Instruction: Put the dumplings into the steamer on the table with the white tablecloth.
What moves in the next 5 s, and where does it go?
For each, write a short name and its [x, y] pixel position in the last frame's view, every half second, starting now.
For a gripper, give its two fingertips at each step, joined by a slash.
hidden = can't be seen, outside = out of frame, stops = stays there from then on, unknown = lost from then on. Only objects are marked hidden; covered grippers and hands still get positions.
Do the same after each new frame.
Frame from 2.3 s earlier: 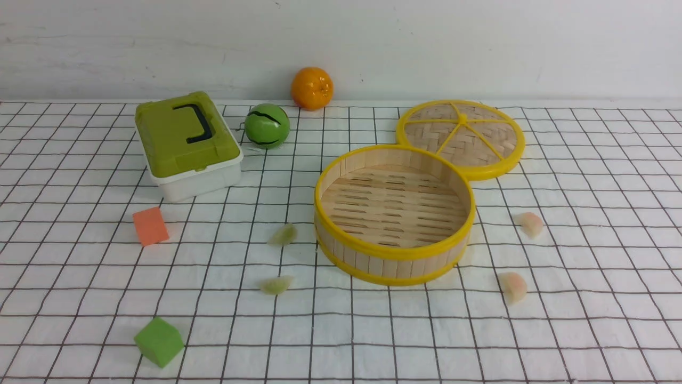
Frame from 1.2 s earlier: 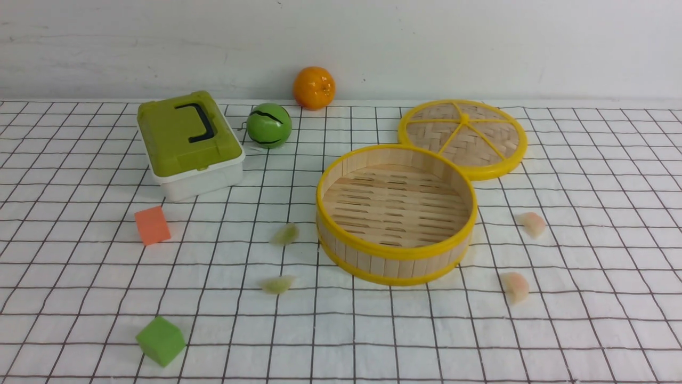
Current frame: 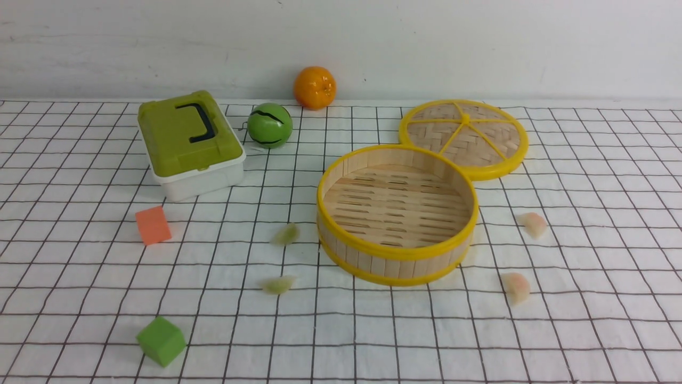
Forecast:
pale green dumpling: [277, 285] [277, 285] [277, 285] [277, 285] [277, 285] [303, 225] [350, 205] [364, 206] stops
pale green dumpling: [286, 235] [286, 235] [286, 235] [286, 235] [286, 235] [286, 235] [286, 235] [286, 235] [286, 235] [286, 235] [281, 205]
robot's left gripper: outside [75, 206]/[75, 206] [269, 286]/[269, 286] [266, 265]/[288, 278] [283, 282]/[289, 290] [290, 238]/[301, 241] [362, 175]/[373, 173] [355, 201]/[378, 196] [263, 139]/[295, 147] [277, 220]/[303, 229] [278, 201]/[290, 205]
robot's right gripper: outside outside outside outside outside outside [621, 383]/[626, 380] stops

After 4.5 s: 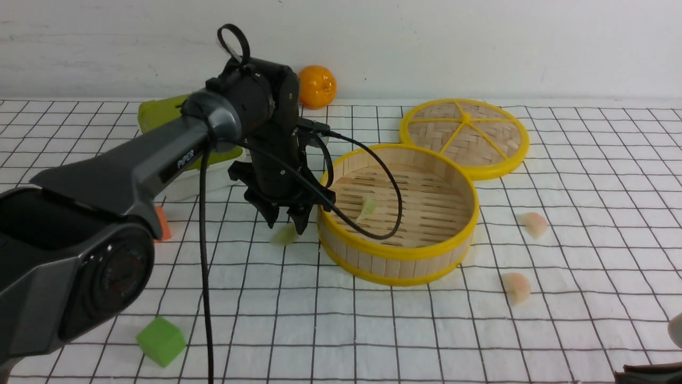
pale green dumpling: [286, 235] [281, 205] [334, 210] [386, 214] stops
pale pink dumpling: [516, 286] [516, 286] [516, 286] [516, 286] [516, 286] [516, 286] [491, 254] [467, 223] [442, 191] [420, 214] [414, 220]
robot's left gripper: [277, 220]/[303, 229] [278, 201]/[290, 205] [396, 183]/[410, 183] [385, 205]/[400, 206] [374, 158]/[404, 160] outside outside outside outside outside outside
robot's right gripper: outside/[627, 380] outside/[627, 380] outside/[627, 379] [614, 383]/[623, 378] outside [544, 292]/[569, 287] [504, 269]/[526, 263] [509, 272]/[520, 269] [430, 173]/[441, 171] [409, 201]/[420, 201] [401, 204]/[424, 204]

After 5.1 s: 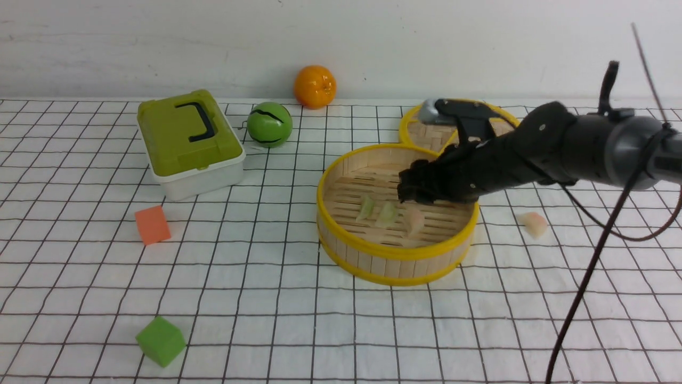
pale pink dumpling: [532, 224] [524, 202] [517, 179] [500, 169] [446, 209] [433, 216] stops
robot's right gripper: [401, 194]/[428, 195] [524, 194]/[554, 188] [520, 223]/[532, 220] [470, 154]/[484, 154] [428, 208]/[442, 207] [454, 140]/[484, 139] outside outside outside outside outside

